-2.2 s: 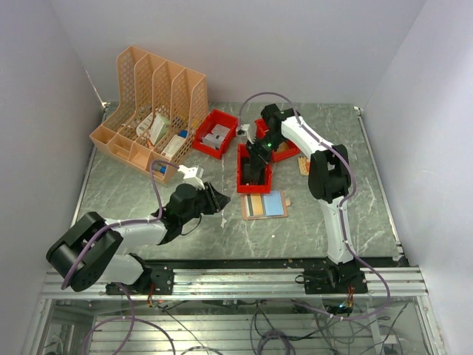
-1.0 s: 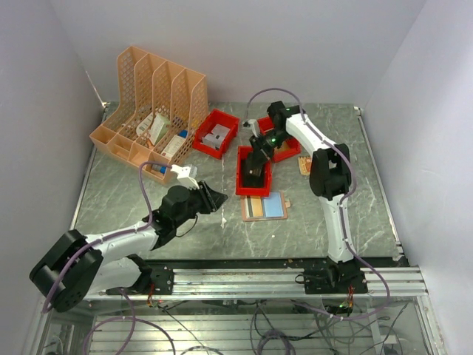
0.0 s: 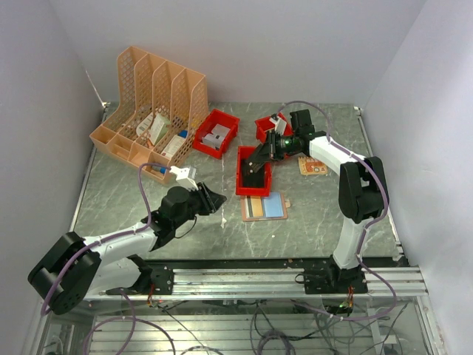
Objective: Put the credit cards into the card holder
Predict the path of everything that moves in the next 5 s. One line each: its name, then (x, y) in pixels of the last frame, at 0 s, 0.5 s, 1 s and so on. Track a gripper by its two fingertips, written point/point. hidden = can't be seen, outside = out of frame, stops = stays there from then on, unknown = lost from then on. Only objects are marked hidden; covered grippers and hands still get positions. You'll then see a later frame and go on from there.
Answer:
black credit card: (255, 162) (254, 165) (253, 168) (250, 169) (218, 210) (217, 214) stops
black credit card: (253, 177) (253, 177) (253, 177) (253, 177) (258, 163) (258, 164) (259, 164) (261, 164) (260, 167) (258, 175) (257, 182)
robot's left gripper: (219, 197)/(224, 197) (218, 198)/(223, 197) (218, 198)/(223, 197) (218, 197)/(223, 197) (218, 197)/(222, 197) (209, 199)/(215, 198) (215, 197)/(223, 196) (226, 188)/(233, 185) (230, 181)/(234, 177) (244, 183)/(247, 178) (242, 182)/(249, 180)
robot's right gripper: (253, 161)/(254, 161) (253, 162)/(254, 162) (253, 164)/(254, 164) (261, 161)/(262, 161) (262, 158)/(262, 158) (263, 158)/(263, 159) (262, 158)/(263, 158) (265, 158)/(265, 159) (267, 161)/(267, 162) (267, 166)/(267, 167) (266, 168)/(266, 168)

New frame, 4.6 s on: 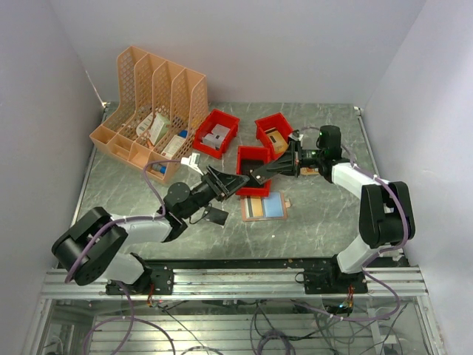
black credit card: (257, 177) (257, 184) (257, 191) (256, 197) (256, 196) (255, 199) (253, 201) (253, 199) (253, 194) (252, 195) (246, 197)
robot's left gripper: (245, 182)/(248, 178) (238, 180)/(245, 180) (239, 185)/(247, 190) (251, 201)/(256, 207) (255, 204)/(255, 204) (252, 211)/(252, 211) (254, 209)/(254, 209) (246, 206)/(249, 209) (247, 202)/(249, 204) (248, 200)/(248, 200) (238, 203)/(238, 203)
robot's right gripper: (267, 168)/(267, 169) (264, 171)/(264, 171) (256, 190)/(256, 190) (255, 195)/(254, 194) (256, 197)/(255, 192) (262, 196)/(260, 188) (258, 192)/(257, 191) (258, 188)/(258, 188) (258, 183)/(258, 183) (258, 184)/(257, 184) (263, 167)/(264, 165)

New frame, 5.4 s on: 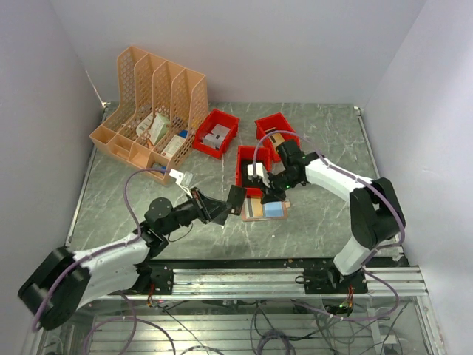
black credit card: (236, 200) (239, 204) (243, 209) (251, 206) (254, 205) (256, 205) (257, 205) (259, 206) (263, 207) stops
red bin with black cards: (253, 171) (252, 164) (250, 158) stops
robot's left gripper: (230, 204)/(230, 204) (226, 212)/(226, 212) (233, 213)/(233, 213) (248, 209)/(248, 209) (252, 206)/(252, 206) (253, 208)/(253, 208) (253, 208)/(253, 208) (256, 208)/(256, 208) (260, 211)/(260, 211) (259, 207)/(259, 207) (263, 210)/(263, 210)
robot's right gripper: (261, 203)/(261, 202) (258, 193)/(258, 192) (254, 179)/(254, 178) (274, 198)/(277, 192) (280, 199)/(283, 195) stops

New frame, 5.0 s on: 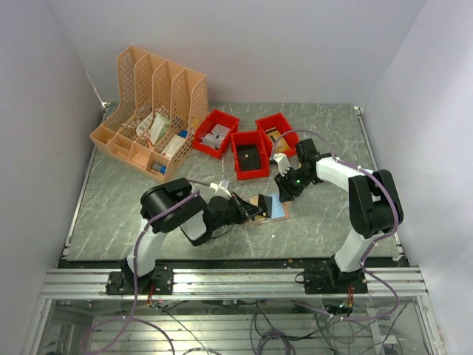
robot's left gripper: (262, 210)/(262, 210) (261, 207)/(261, 207) (264, 208)/(264, 208) (267, 208)/(267, 208) (267, 210)/(270, 207) (269, 210)/(275, 205) (268, 208)/(278, 204) (264, 206)/(278, 206) stops

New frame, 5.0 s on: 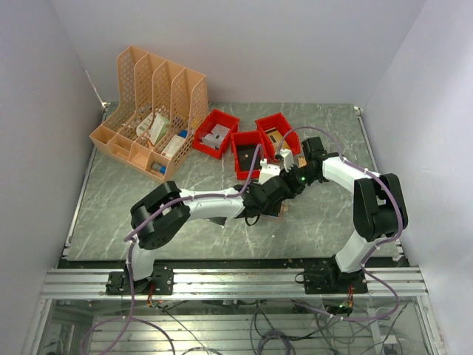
robot's left gripper: (259, 204)/(276, 208) (255, 200)/(259, 201) (252, 198)/(252, 198) (258, 198)/(258, 198) (263, 201)/(263, 201) (259, 192)/(262, 193) (237, 190)/(253, 191) (237, 205)/(253, 206) (238, 204)/(255, 206) (242, 204)/(252, 205) (247, 206)/(256, 208)
robot's right gripper: (279, 198)/(282, 194) (279, 200)/(281, 198) (282, 204)/(282, 203) (283, 206)/(283, 205) (282, 206)/(283, 205) (282, 202)/(283, 201) (281, 195)/(282, 192) (280, 199)/(283, 197) (278, 199)/(281, 198) (277, 199)/(279, 199) (282, 198)/(285, 198)

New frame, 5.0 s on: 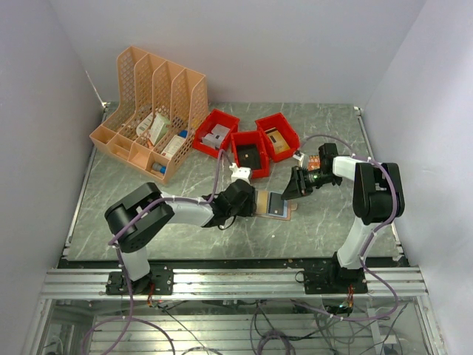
black credit card: (276, 204) (278, 204) (279, 203) (279, 202) (277, 202) (270, 202) (264, 203) stops
robot's left gripper: (247, 206)/(256, 208) (250, 209)/(259, 210) (252, 211)/(261, 213) (250, 210)/(259, 212) (262, 204)/(264, 204) (259, 202)/(261, 202) (260, 201)/(262, 201) (251, 198)/(255, 198) (231, 207)/(236, 207) (212, 219)/(222, 218) (203, 230)/(214, 225)
robot's right gripper: (282, 197)/(285, 198) (283, 198)/(287, 198) (283, 195)/(285, 196) (281, 194)/(283, 195) (280, 193)/(281, 194) (269, 199)/(270, 200) (268, 201)/(268, 202) (268, 203)/(268, 203) (269, 200)/(270, 199) (256, 208)/(256, 198) (220, 206)/(222, 197)

